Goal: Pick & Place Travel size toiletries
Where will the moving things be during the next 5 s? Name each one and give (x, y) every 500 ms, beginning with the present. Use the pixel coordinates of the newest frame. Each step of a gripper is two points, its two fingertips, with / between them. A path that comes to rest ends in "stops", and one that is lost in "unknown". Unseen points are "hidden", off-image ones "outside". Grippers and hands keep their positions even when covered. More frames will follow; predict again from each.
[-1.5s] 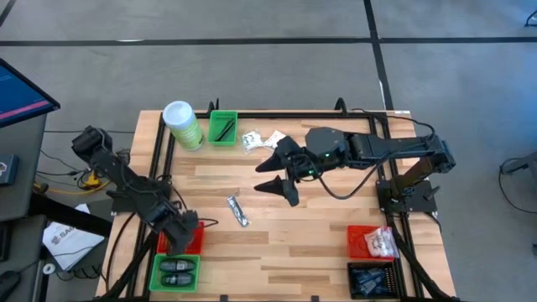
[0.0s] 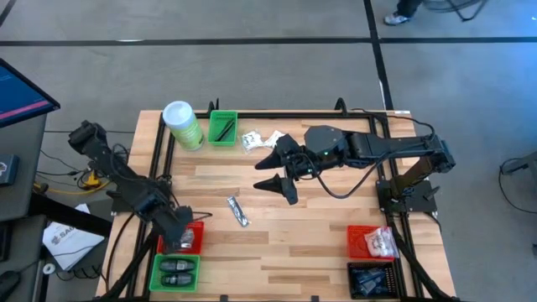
black comb in clear wrapper: (238, 211) (238, 211) (238, 211) (238, 211) hidden (245, 214) (246, 214) (247, 215) (250, 215) (262, 215) (266, 214)
robot's left gripper: (177, 236)/(178, 241) (207, 222)/(207, 222) (227, 206)/(227, 206) (237, 213)/(237, 213) (248, 218)/(248, 218) (264, 213)/(264, 213) (248, 213)/(248, 213) (238, 212)/(238, 212) (243, 216)/(243, 216) (258, 219)/(258, 219) (263, 215)/(263, 215)
robot's right gripper: (254, 184)/(255, 168) (263, 183)/(266, 168) (267, 183)/(271, 168) (273, 185)/(277, 171) (277, 186)/(281, 171) (273, 184)/(279, 169) (276, 194)/(281, 181) (272, 205)/(276, 192) (274, 209)/(279, 196) (275, 206)/(282, 194) (273, 199)/(280, 188)

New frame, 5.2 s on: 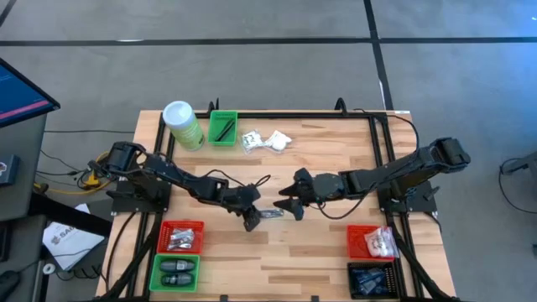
robot's right gripper: (273, 203)/(278, 194) (283, 210)/(287, 199) (284, 204)/(287, 191) (280, 212)/(283, 199) (274, 214)/(277, 202) (274, 207)/(278, 195) (277, 209)/(279, 198) (279, 211)/(280, 199) (272, 217)/(274, 206) (273, 225)/(274, 214) (274, 222)/(275, 215)

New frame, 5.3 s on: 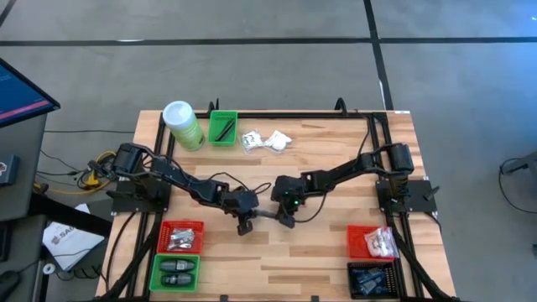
black comb in clear wrapper: (269, 215) (269, 201) (270, 195) (272, 170) (278, 153) (282, 147) (275, 153) (264, 160) (265, 160) (264, 159) (264, 164)
robot's left gripper: (254, 216)/(254, 216) (262, 201)/(262, 201) (269, 184)/(269, 184) (267, 200)/(267, 200) (269, 180)/(269, 180) (269, 157)/(268, 162) (268, 155)/(267, 163) (268, 158)/(267, 167) (267, 158)/(266, 164) (266, 159)/(266, 160) (266, 164)/(266, 164)
robot's right gripper: (276, 220)/(276, 219) (274, 206)/(274, 206) (276, 203)/(276, 203) (276, 179)/(276, 179) (284, 157)/(284, 157) (284, 160)/(284, 160) (277, 163)/(277, 163) (267, 170)/(267, 170) (267, 170)/(267, 170) (267, 168)/(267, 168) (266, 173)/(267, 171)

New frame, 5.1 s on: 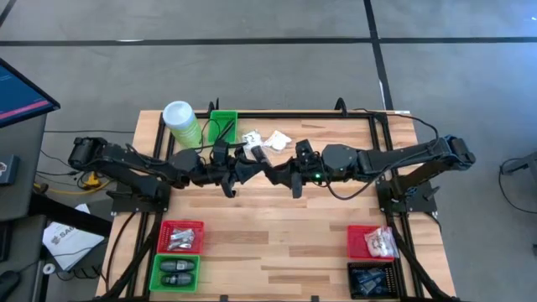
black comb in clear wrapper: (264, 165) (267, 173) (248, 190) (234, 209) (215, 227) (208, 238) hidden hidden (227, 128) stops
robot's left gripper: (266, 165)/(266, 165) (267, 173)/(267, 173) (249, 189)/(248, 189) (235, 207)/(235, 207) (217, 227)/(217, 227) (211, 238)/(211, 238) (228, 186)/(228, 186) (237, 132)/(237, 132) (229, 124)/(229, 124) (230, 123)/(230, 123) (225, 128)/(225, 128)
robot's right gripper: (266, 175)/(267, 172) (271, 179)/(273, 172) (292, 170)/(294, 162) (293, 175)/(296, 166) (293, 179)/(296, 170) (300, 194)/(303, 183) (298, 187)/(302, 176) (296, 171)/(301, 161) (297, 159)/(301, 148) (298, 151)/(302, 141) (298, 152)/(302, 141)

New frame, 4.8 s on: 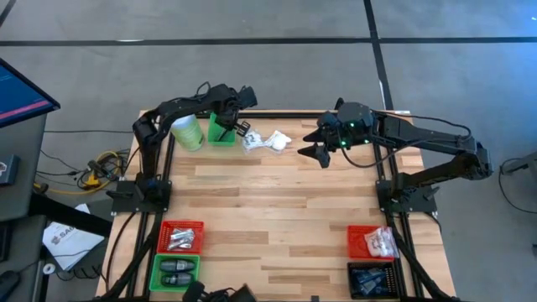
printed white packet: (252, 141) (252, 141) (252, 141) (252, 141) (252, 141) (252, 141) (256, 148) (261, 174) hidden (263, 186) (263, 192)
robot's left gripper: (226, 126)/(226, 126) (226, 127)/(226, 128) (224, 125)/(224, 125) (222, 123)/(225, 125) (235, 123)/(239, 125) (251, 139)/(251, 140) (255, 152)/(255, 152) (259, 179)/(259, 179) (265, 205)/(265, 205) (257, 189)/(257, 189) (258, 189)/(258, 189)
robot's right gripper: (298, 152)/(302, 141) (297, 151)/(301, 139) (296, 150)/(300, 138) (297, 145)/(301, 134) (297, 144)/(301, 134) (298, 147)/(303, 136) (299, 148)/(304, 137) (300, 151)/(305, 140) (299, 163)/(304, 154) (301, 176)/(307, 165) (298, 195)/(304, 182)

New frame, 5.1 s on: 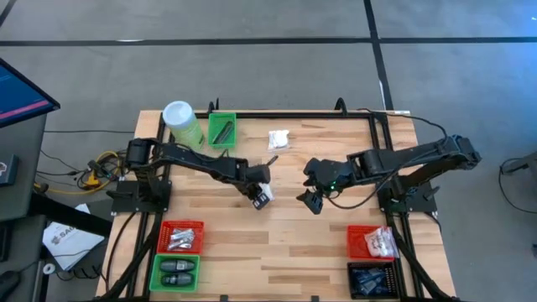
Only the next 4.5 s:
printed white packet: (263, 193) (263, 199) (262, 203) (262, 204) (262, 204) (262, 203) (261, 203) (263, 204) (268, 209) (273, 213)
robot's left gripper: (258, 194)/(258, 194) (264, 204)/(264, 204) (266, 204)/(267, 205) (253, 204)/(253, 204) (251, 207)/(251, 207) (250, 210)/(250, 210) (241, 208)/(241, 208) (249, 192)/(249, 192) (259, 199)/(259, 199) (268, 202)/(268, 202)
robot's right gripper: (297, 198)/(303, 186) (297, 208)/(302, 195) (293, 212)/(295, 198) (281, 209)/(281, 209) (275, 212)/(275, 208) (274, 202)/(274, 201) (270, 195)/(270, 195) (268, 201)/(268, 201) (277, 210)/(277, 210) (283, 213)/(283, 213)

